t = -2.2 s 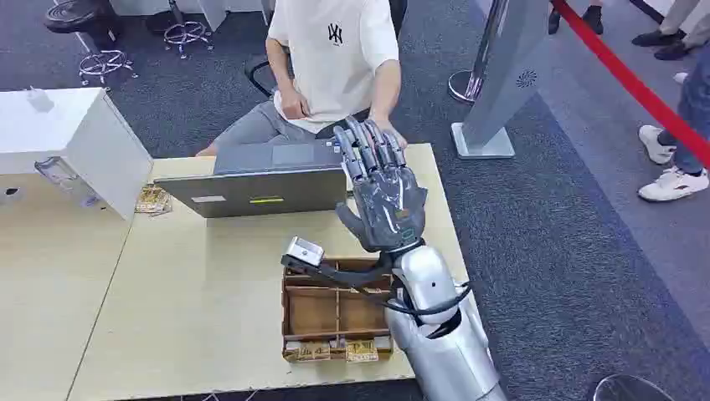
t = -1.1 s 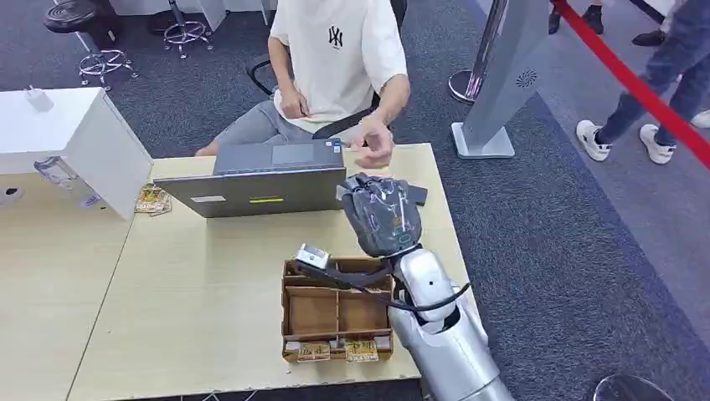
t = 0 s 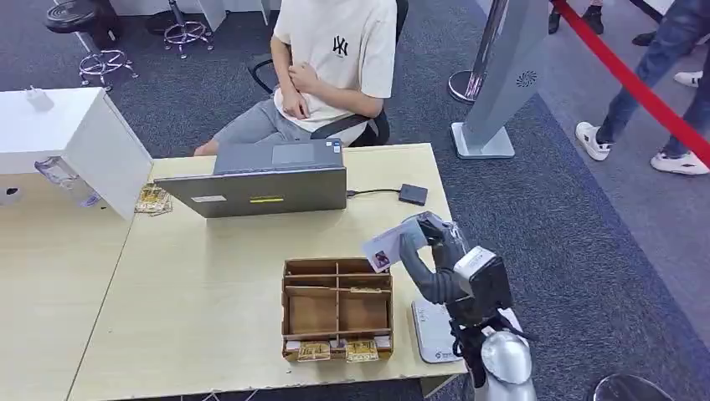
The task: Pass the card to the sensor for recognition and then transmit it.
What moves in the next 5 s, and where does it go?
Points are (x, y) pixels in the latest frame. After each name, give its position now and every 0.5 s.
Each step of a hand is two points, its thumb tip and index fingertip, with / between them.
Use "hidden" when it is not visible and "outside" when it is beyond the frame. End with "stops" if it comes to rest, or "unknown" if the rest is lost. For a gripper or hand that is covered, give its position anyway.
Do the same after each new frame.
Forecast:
white ID card with photo: (392, 245) (408, 264) (424, 282) (440, 301) (443, 304) (445, 306) (448, 307) (450, 300) (451, 297) (455, 282) (466, 246)
gray robot hand: (407, 236)/(413, 223) (421, 255)/(428, 241) (435, 274)/(444, 259) (449, 292)/(459, 277) (450, 295)/(459, 281) (451, 298)/(459, 285) (452, 299)/(460, 287) (455, 294)/(463, 280) (455, 292)/(464, 276) (460, 278)/(469, 263) (472, 244)/(483, 230)
human hand on the left: (307, 112)/(302, 119) (313, 104)/(308, 111) (319, 96)/(315, 103) (325, 89)/(322, 95) outside outside outside outside outside outside outside
human hand on the right: (303, 64)/(290, 69) (302, 58)/(290, 63) (301, 51)/(290, 58) (301, 44)/(291, 52) outside outside outside outside outside outside outside

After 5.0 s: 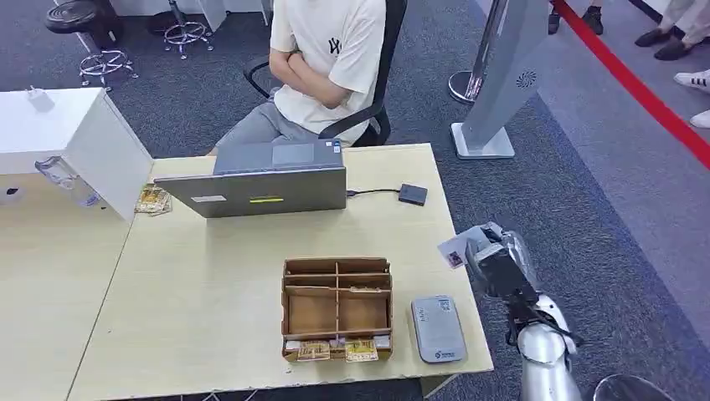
white ID card with photo: (466, 246) (480, 220) (409, 177) (350, 131) (345, 107) hidden hidden hidden (270, 109) stops
gray robot hand: (472, 244)/(483, 230) (489, 219)/(498, 206) (412, 182)/(419, 166) (349, 140)/(352, 121) (346, 116)/(345, 91) (356, 139)/(360, 98) (364, 186)/(387, 126) (371, 233)/(414, 153) (374, 261)/(416, 177) (367, 261)/(380, 197) (366, 273)/(373, 243)
human hand on the left: outside outside outside (324, 121)/(318, 128) (325, 120)/(319, 128) (319, 117)/(314, 125) (301, 113)/(295, 120) (283, 110)/(276, 115) (270, 104)/(264, 110) (264, 96)/(260, 106) (262, 102)/(257, 110)
human hand on the right: outside (295, 48)/(283, 49) (314, 70)/(309, 76) (335, 106)/(331, 118) (349, 125)/(345, 137) (345, 108)/(347, 118) (321, 108)/(320, 118) (298, 109)/(293, 117) (282, 107)/(275, 114) (276, 101)/(270, 110) (275, 99)/(267, 110)

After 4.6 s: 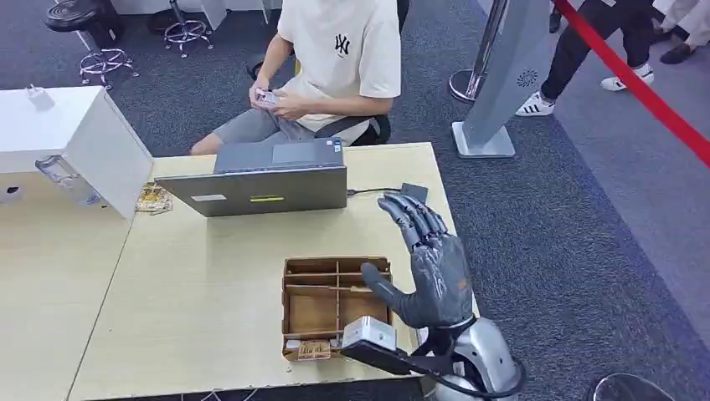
gray robot hand: (365, 267)/(379, 200) (366, 274)/(371, 253) (358, 282)/(361, 271) (349, 292)/(347, 272) (344, 299)/(342, 275) (345, 304)/(343, 276) (350, 307)/(346, 276) (354, 309)/(350, 275) (358, 309)/(354, 274) (362, 308)/(358, 273) (365, 300)/(364, 286)
human hand on the left: (261, 94)/(257, 105) (263, 104)/(257, 112) (267, 105)/(263, 112) (269, 106)/(261, 114) (270, 106)/(261, 112) (269, 106)/(261, 111) (268, 106)/(260, 112) (267, 107)/(259, 113) (266, 107)/(259, 113) (266, 106)/(260, 112) (278, 101)/(273, 107)

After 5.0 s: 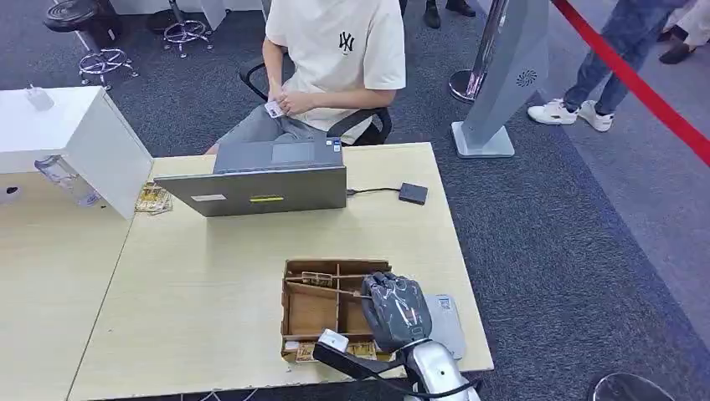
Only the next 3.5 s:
gold patterned card: (367, 296) (371, 294) (396, 267) (393, 251) (376, 218) (348, 154) hidden (295, 85)
gray robot hand: (365, 300)/(364, 286) (366, 298)/(367, 285) (386, 267)/(387, 255) (389, 256)/(390, 244) (374, 225)/(376, 212) (348, 163)/(349, 147) (339, 127)/(338, 111) (335, 142)/(331, 95)
human hand on the left: (278, 101)/(273, 107) (275, 105)/(266, 113) (281, 104)/(273, 113) (278, 108)/(272, 116) (275, 112)/(269, 119) (269, 114)/(259, 120) (266, 112)/(257, 119) (268, 108)/(260, 115)
human hand on the right: (281, 96)/(277, 104) (282, 105)/(276, 114) (281, 104)/(274, 115) (288, 110)/(284, 119) (302, 105)/(299, 116) (333, 110)/(337, 123) (349, 107)/(356, 118) (314, 91)/(311, 83)

